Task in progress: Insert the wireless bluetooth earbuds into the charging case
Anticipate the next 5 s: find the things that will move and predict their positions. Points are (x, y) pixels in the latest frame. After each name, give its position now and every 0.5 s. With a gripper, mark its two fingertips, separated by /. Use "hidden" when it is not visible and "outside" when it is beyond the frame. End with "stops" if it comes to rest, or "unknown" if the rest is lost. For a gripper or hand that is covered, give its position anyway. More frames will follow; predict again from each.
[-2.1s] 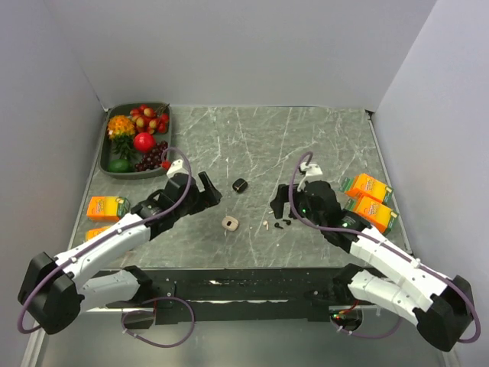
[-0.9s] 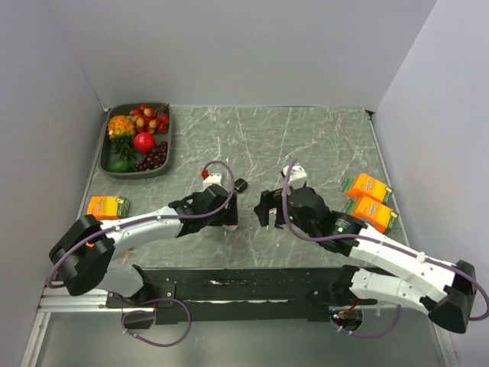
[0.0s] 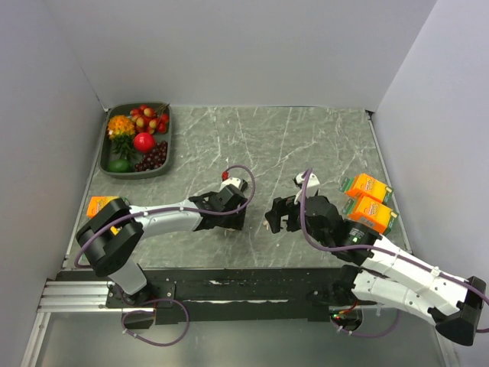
beige charging case: (230, 223) hidden hidden hidden hidden hidden hidden hidden hidden (223, 210) (233, 216)
robot's left gripper: (220, 219)/(240, 223) (219, 221)/(237, 225) (220, 221)/(237, 226) (222, 222)/(236, 225) (218, 220)/(238, 223) (217, 222)/(236, 227) (217, 221)/(235, 227) (220, 223)/(233, 228) (216, 223)/(230, 227) (217, 213)/(229, 218) (228, 213)/(240, 224)
robot's right gripper: (267, 214)/(291, 206) (267, 214)/(291, 206) (267, 215)/(290, 207) (266, 215)/(290, 208) (267, 216)/(291, 209) (267, 216)/(291, 209) (267, 216)/(291, 209) (268, 217)/(292, 210) (270, 215)/(294, 208) (269, 201)/(292, 196) (251, 206)/(269, 198)

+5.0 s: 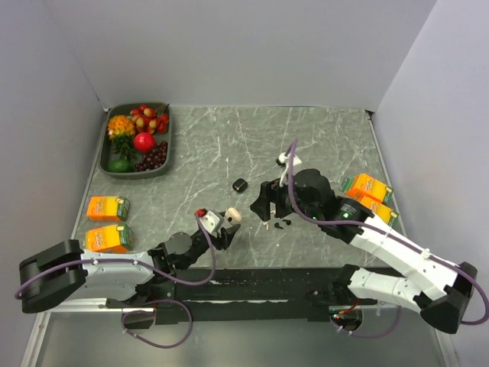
robot's left gripper: (228, 213)/(240, 224) (232, 214)/(244, 226) (233, 215)/(244, 227) (232, 215)/(243, 227) (232, 213)/(243, 226) (231, 213)/(242, 226) (232, 214)/(243, 226) (233, 214)/(244, 226) stops
robot's right gripper: (251, 206)/(269, 198) (242, 215)/(258, 206) (234, 217)/(246, 209) (235, 216)/(239, 213) (235, 215)/(239, 212) (236, 215)/(239, 212) (236, 215)/(240, 212) (237, 216)/(241, 213) (238, 216)/(241, 213) (238, 221)/(241, 218) (238, 221)/(242, 218)

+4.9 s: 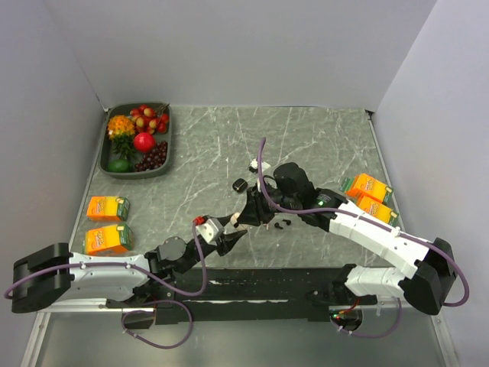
robot's right gripper: (238, 220)/(241, 217) (238, 220)/(245, 215) (240, 216)/(248, 210) (239, 218)/(245, 214) (240, 218)/(243, 216) (238, 217)/(241, 215) (239, 215)/(244, 211) stops

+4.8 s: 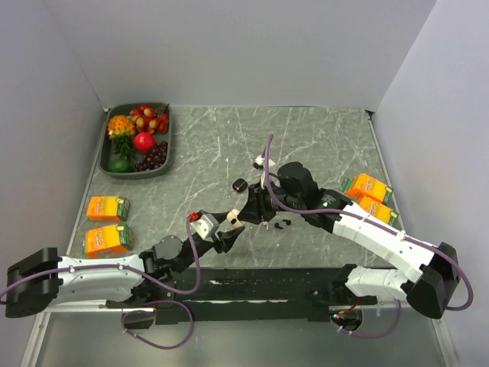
beige charging case: (235, 218) (237, 217) (238, 216) (237, 215) (238, 215) (240, 215) (243, 215) (251, 212) (254, 213) (255, 223) (255, 230)
robot's left gripper: (233, 214)/(244, 226) (233, 213)/(244, 225) (233, 213)/(244, 225) (233, 212)/(244, 224) (233, 211)/(244, 224) (233, 212)/(244, 224) (226, 207)/(246, 228) (215, 203)/(238, 211) (225, 216)/(240, 239) (236, 216)/(245, 246) (243, 222)/(247, 247)
robot's right gripper: (239, 216)/(244, 212) (243, 211)/(250, 207) (244, 211)/(251, 207) (243, 209)/(250, 205) (240, 210)/(245, 207) (241, 210)/(241, 210) (247, 208)/(247, 208) (257, 204)/(257, 204) (255, 207)/(256, 206) (257, 216)/(257, 215) (256, 223)/(257, 222)

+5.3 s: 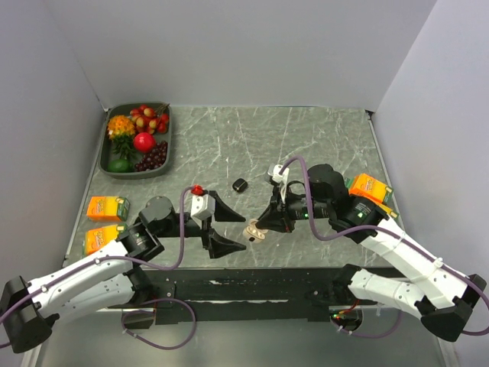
robot's left gripper: (245, 221)/(246, 247) (249, 224)/(248, 248) (250, 226)/(251, 247) (253, 228)/(252, 246) (253, 228)/(252, 246) (253, 228)/(252, 246) (253, 228)/(253, 246) (253, 230)/(253, 245) (253, 235)/(253, 242) stops
robot's right gripper: (256, 224)/(257, 222) (253, 227)/(253, 226) (252, 227)/(252, 226) (249, 224)/(249, 223) (249, 224)/(249, 223) (248, 224)/(249, 222) (248, 223)/(249, 221) (249, 222)/(249, 220) (249, 222)/(249, 220) (249, 223)/(250, 219) (255, 205)/(255, 205)

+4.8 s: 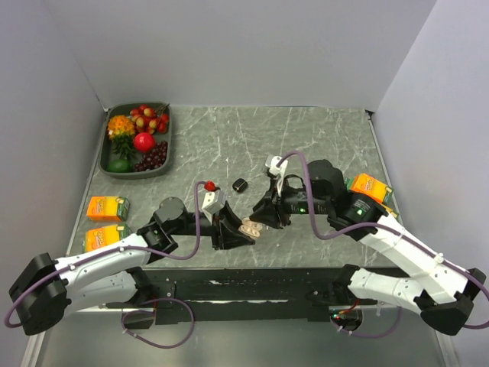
beige charging case: (251, 228) (254, 226) (246, 220) (234, 219) (226, 221) stops
robot's left gripper: (255, 235)/(255, 242) (259, 230)/(260, 238) (257, 218)/(260, 224) (239, 221)/(243, 227) (231, 221)/(235, 227) (233, 223)/(237, 229) stops
robot's right gripper: (250, 217)/(253, 209) (257, 203)/(257, 203) (258, 207)/(258, 207) (279, 204)/(287, 202) (279, 217)/(287, 217) (281, 211)/(290, 211) (276, 205)/(283, 205) (271, 207)/(279, 207) (272, 209)/(279, 209) (274, 209)/(278, 209) (276, 207)/(278, 207)

